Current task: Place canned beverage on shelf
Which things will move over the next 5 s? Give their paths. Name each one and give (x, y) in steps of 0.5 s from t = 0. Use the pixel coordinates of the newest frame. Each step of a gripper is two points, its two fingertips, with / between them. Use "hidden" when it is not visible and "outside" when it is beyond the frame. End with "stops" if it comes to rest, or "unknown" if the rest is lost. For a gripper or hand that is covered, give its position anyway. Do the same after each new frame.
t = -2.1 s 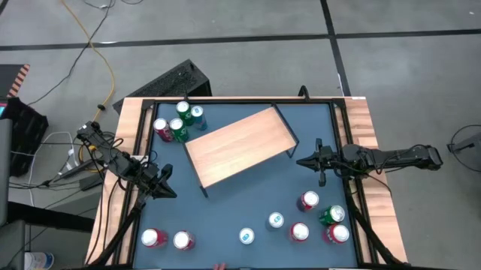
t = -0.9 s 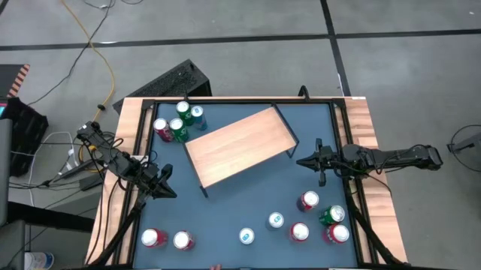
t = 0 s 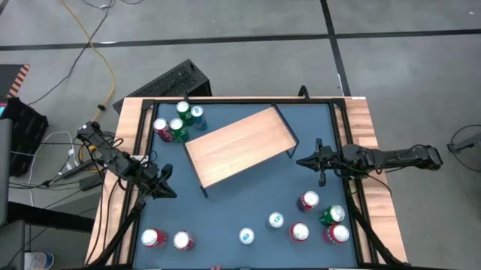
robot's left gripper: (176, 197)/(176, 197) (176, 197)/(176, 197) (176, 197)/(176, 197) (183, 180)/(183, 180) (184, 170)/(184, 170) (183, 165)/(183, 165) (182, 163)/(182, 163) (182, 159)/(182, 159) (182, 156)/(182, 156) (176, 156)/(176, 158) (169, 150)/(167, 160)
robot's right gripper: (297, 161)/(297, 161) (297, 161)/(297, 161) (297, 161)/(297, 161) (297, 159)/(297, 159) (297, 157)/(297, 157) (298, 153)/(298, 153) (300, 148)/(300, 148) (299, 148)/(299, 148) (299, 149)/(299, 149) (304, 148)/(304, 142) (313, 144)/(313, 133)

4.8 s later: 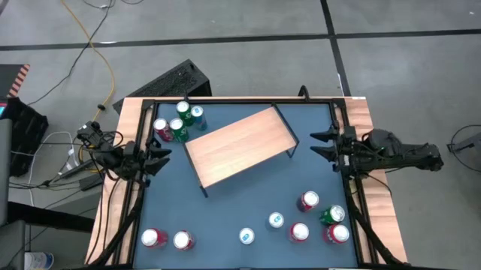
red soda can: (308, 201) (308, 201) (308, 201) (308, 201) (308, 201) (308, 201) (308, 201) (307, 199) (299, 185) (286, 145) (273, 109)
robot's right gripper: (311, 146)/(310, 135) (306, 156)/(307, 143) (310, 180)/(310, 167) (311, 199)/(312, 185) (310, 206)/(311, 187) (307, 207)/(308, 188) (307, 205)/(308, 189) (307, 203)/(308, 190) (305, 185)/(306, 172) (291, 139)/(294, 125) (278, 111)/(280, 98)

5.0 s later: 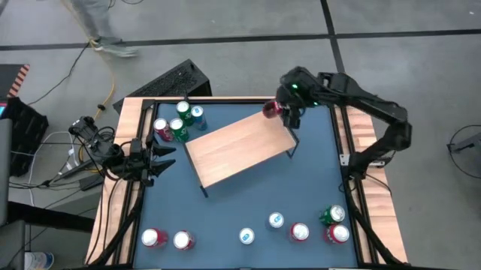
red soda can: (273, 109) (265, 106) (265, 113) stops
robot's left gripper: (176, 149)/(176, 160) (176, 149)/(176, 159) (176, 149)/(176, 159) (176, 149)/(176, 159) (176, 149)/(176, 159) (176, 149)/(176, 159) (176, 150)/(176, 161) (176, 147)/(176, 157) (175, 145)/(176, 155) (175, 145)/(176, 157) (173, 140)/(176, 153)
robot's right gripper: (278, 111)/(280, 98) (270, 107)/(269, 95) (269, 111)/(269, 99) (268, 112)/(268, 101) (266, 113)/(267, 101) (266, 115)/(268, 101) (266, 116)/(267, 101) (266, 116)/(266, 101) (265, 116)/(265, 101) (265, 118)/(265, 102) (270, 114)/(270, 95)

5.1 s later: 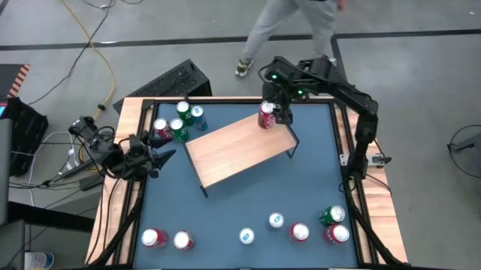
robot's left gripper: (171, 137)/(175, 149) (152, 112)/(164, 121) (153, 120)/(153, 139) (161, 125)/(164, 139) (167, 121)/(174, 133) (184, 109)/(190, 124) (168, 97)/(177, 105) (160, 107)/(168, 117) (163, 114)/(167, 126) (164, 116)/(167, 128) (160, 117)/(164, 129)

